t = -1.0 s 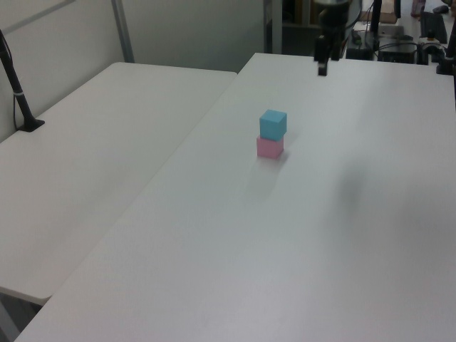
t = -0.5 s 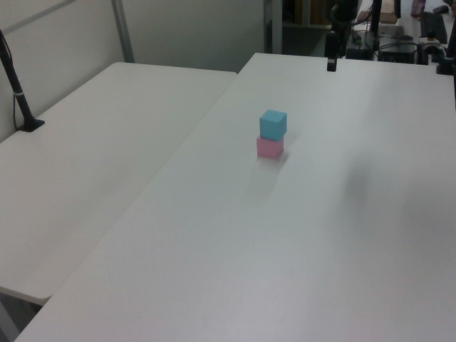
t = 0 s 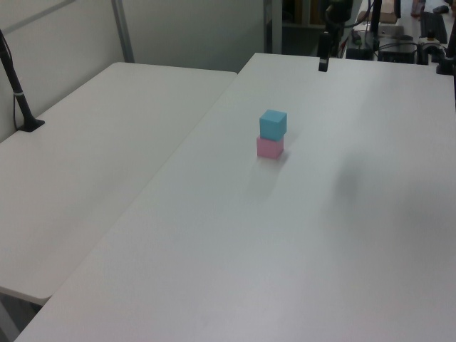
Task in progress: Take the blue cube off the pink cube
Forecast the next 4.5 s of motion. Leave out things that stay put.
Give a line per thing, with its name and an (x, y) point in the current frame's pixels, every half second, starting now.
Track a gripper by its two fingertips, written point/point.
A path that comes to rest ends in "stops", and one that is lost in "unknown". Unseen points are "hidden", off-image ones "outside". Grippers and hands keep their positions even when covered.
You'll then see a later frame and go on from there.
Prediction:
blue cube: (273, 125) (273, 125) (273, 125) (270, 125) (277, 104) (338, 117) (361, 135) (360, 149) (366, 159) (366, 159)
gripper: (331, 56)/(322, 70) (295, 83)/(285, 97) (281, 115)/(272, 130) (271, 124)/(264, 134) (278, 103)/(271, 112) (337, 117)/(336, 127) (360, 135)/(360, 146) (359, 150)/(359, 160) (355, 139)/(354, 154) unknown

